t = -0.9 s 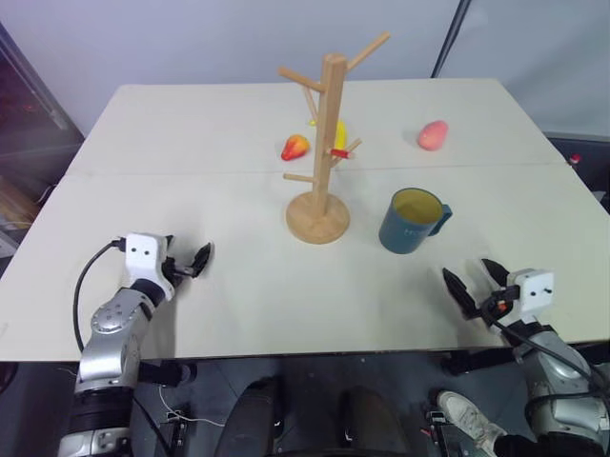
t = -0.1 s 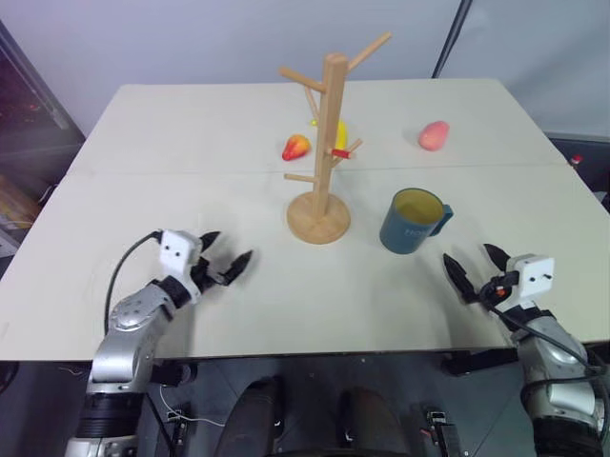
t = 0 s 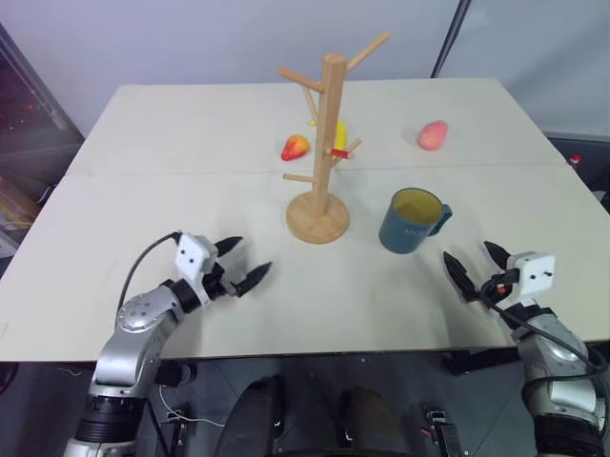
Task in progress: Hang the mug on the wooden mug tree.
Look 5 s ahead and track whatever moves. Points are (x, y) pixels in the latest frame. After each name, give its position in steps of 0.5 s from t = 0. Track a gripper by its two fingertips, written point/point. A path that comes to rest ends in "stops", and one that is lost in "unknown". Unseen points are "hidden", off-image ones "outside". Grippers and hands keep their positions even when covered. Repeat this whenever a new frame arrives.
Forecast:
blue mug with yellow interior: (413, 221) (413, 221) (410, 220) (406, 230) (388, 232) (366, 211) (344, 190) (336, 189) (337, 203) (335, 201) (320, 192)
left gripper: (243, 237)/(272, 262) (278, 251)/(301, 288) (278, 251)/(302, 288) (279, 249)/(303, 286) (278, 240)/(302, 278) (276, 224)/(300, 264) (274, 208)/(298, 250) (281, 202)/(304, 248) (282, 201)/(306, 248) (268, 198)/(291, 243) (269, 198)/(292, 243)
right gripper: (443, 251)/(483, 241) (439, 226)/(480, 213) (429, 220)/(462, 203) (428, 218)/(440, 209) (408, 208)/(413, 202) (382, 182)/(386, 174) (356, 155)/(359, 146) (346, 155)/(350, 145) (348, 167)/(351, 157) (348, 167)/(351, 156) (335, 157)/(338, 147)

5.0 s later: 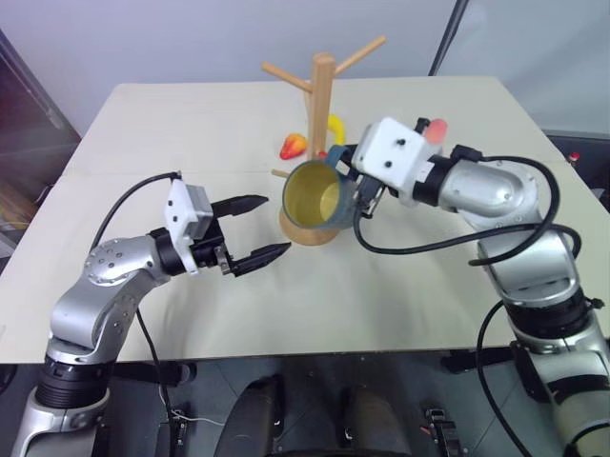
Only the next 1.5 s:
right gripper: (335, 157)/(338, 147) (330, 156)/(334, 147) (331, 160)/(343, 129) (331, 163)/(353, 112)

